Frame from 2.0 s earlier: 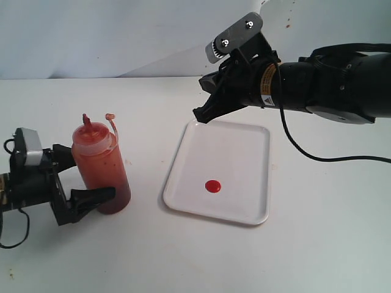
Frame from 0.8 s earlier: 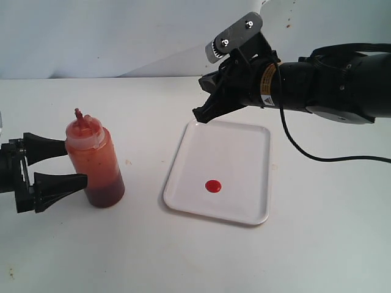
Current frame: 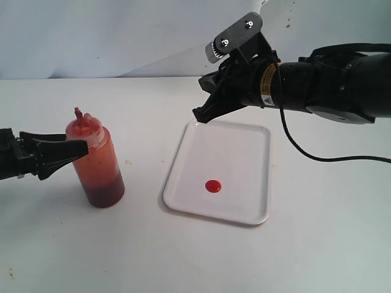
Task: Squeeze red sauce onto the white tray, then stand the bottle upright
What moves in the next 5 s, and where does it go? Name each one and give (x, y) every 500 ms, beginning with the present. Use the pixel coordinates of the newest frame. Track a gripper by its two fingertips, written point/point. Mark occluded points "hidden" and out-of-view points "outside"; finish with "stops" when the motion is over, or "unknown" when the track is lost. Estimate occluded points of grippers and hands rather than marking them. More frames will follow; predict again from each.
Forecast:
robot's left gripper: (70, 139)/(87, 145) (64, 131)/(80, 146) (49, 132)/(49, 132) (45, 141)/(45, 141) (37, 137)/(37, 137) outside outside outside outside outside outside

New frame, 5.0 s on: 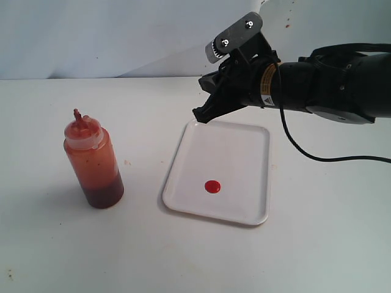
robot's right gripper: (201, 82)/(201, 82) (201, 82)/(201, 82) (201, 82)/(201, 82) (201, 82)/(201, 82) outside outside outside stops

